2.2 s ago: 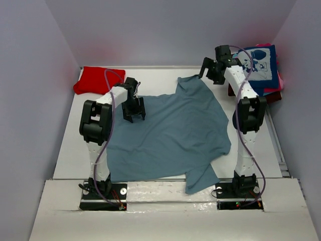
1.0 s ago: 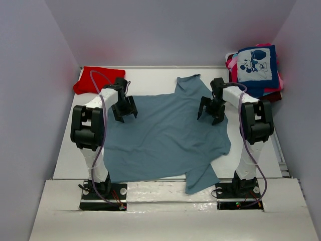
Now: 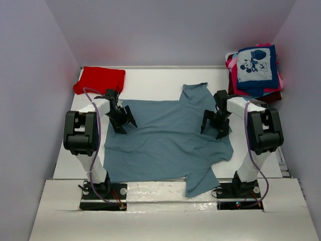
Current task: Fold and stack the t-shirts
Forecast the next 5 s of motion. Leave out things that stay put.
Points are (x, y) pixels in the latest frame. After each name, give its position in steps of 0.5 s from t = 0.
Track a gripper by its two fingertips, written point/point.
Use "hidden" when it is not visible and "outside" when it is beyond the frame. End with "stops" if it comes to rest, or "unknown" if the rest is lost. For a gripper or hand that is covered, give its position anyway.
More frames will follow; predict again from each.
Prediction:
robot's left gripper: (127, 133)/(137, 126) (125, 139)/(136, 132) (123, 126)/(134, 120) (125, 113)/(135, 107) (123, 111)/(133, 105) (122, 112)/(133, 107) (122, 112)/(133, 107) (122, 112)/(133, 107) (117, 109)/(128, 104) (109, 103)/(119, 99) (110, 103)/(120, 99)
robot's right gripper: (201, 133)/(216, 139) (205, 142)/(220, 148) (204, 127)/(220, 133) (197, 90)/(209, 96) (207, 80)/(212, 84) (202, 84)/(207, 88) (203, 84)/(207, 87) (205, 85)/(206, 86) stops

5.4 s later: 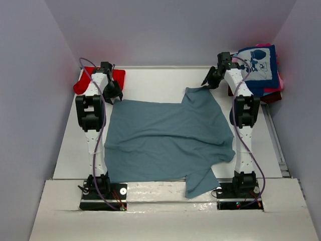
blue-gray t-shirt: (170, 142) (170, 142) (170, 142) (170, 141) (169, 139) (169, 140) (169, 143) (169, 147) stops
robot's left gripper: (113, 104)/(121, 101) (119, 104)/(119, 104) (118, 104)/(118, 104) (117, 100)/(117, 100) (112, 95)/(112, 95) (112, 103)/(112, 103) (115, 111)/(115, 111) (108, 115)/(108, 115) (108, 124)/(108, 124) (110, 128)/(110, 128) (109, 135)/(112, 131)
robot's right gripper: (202, 85)/(206, 88) (202, 87)/(206, 89) (203, 87)/(204, 88) (201, 87)/(201, 87) (205, 75)/(205, 75) (209, 91)/(209, 91) (215, 104)/(215, 104) (216, 117)/(216, 117) (217, 120)/(217, 120) (218, 126)/(218, 126) (219, 134)/(219, 134)

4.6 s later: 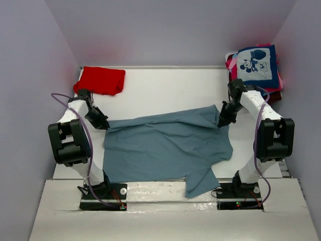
blue-gray t-shirt: (169, 148) (169, 148) (169, 149) (169, 149) (169, 149) (169, 149) (169, 149) (169, 149) (168, 145) (166, 139) (164, 130)
robot's left gripper: (110, 128)/(110, 128) (107, 136)/(113, 130) (105, 130)/(113, 122) (110, 124)/(115, 120) (114, 118)/(115, 117) (112, 122)/(114, 121) (109, 127)/(114, 123) (109, 129)/(115, 126) (107, 125)/(113, 123) (107, 117)/(113, 115) (106, 106)/(113, 103)
robot's right gripper: (218, 127)/(218, 127) (219, 135)/(219, 135) (213, 130)/(223, 135) (214, 117)/(215, 118) (211, 118)/(212, 118) (211, 117)/(211, 118) (211, 117)/(211, 118) (211, 118)/(212, 119) (211, 116)/(212, 116) (210, 105)/(210, 105) (209, 100)/(210, 101)

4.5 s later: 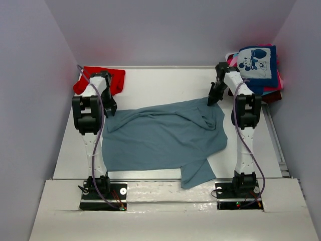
blue-gray t-shirt: (166, 139) (164, 130) (163, 127) stops
robot's left gripper: (107, 117)/(113, 115) (106, 106)/(113, 103) (105, 103)/(114, 100) (105, 91)/(114, 87) (106, 99)/(115, 96) (106, 99)/(115, 96) (106, 99)/(115, 96) (106, 99)/(115, 96) (106, 100)/(116, 97) stops
robot's right gripper: (210, 105)/(210, 105) (209, 100)/(210, 101) (207, 96)/(210, 97) (205, 88)/(210, 90) (191, 100)/(196, 101) (191, 100)/(195, 102) (192, 100)/(197, 102) (192, 104)/(195, 105) (193, 105)/(193, 105) (193, 101)/(193, 101) (183, 108)/(183, 108)

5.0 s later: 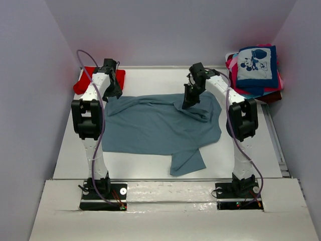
robot's right gripper: (183, 108)/(183, 108) (177, 116)/(177, 116) (171, 126)/(186, 126) (178, 117)/(194, 119) (194, 120)/(209, 124) (196, 120)/(208, 123) (200, 123)/(208, 125) (203, 123)/(204, 124) (200, 123)/(212, 126) (205, 124)/(208, 125) (205, 124)/(209, 125)

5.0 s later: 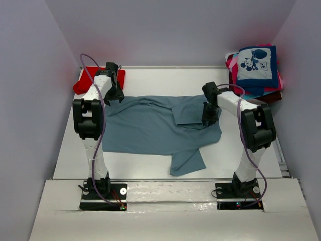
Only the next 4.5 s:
robot's right gripper: (205, 124)/(209, 125) (205, 127)/(205, 127) (209, 129)/(209, 129) (208, 127)/(220, 129) (199, 102)/(210, 105) (199, 106)/(202, 107) (198, 107)/(201, 108) (198, 107)/(201, 108) (201, 108)/(203, 109) (208, 105)/(211, 106)

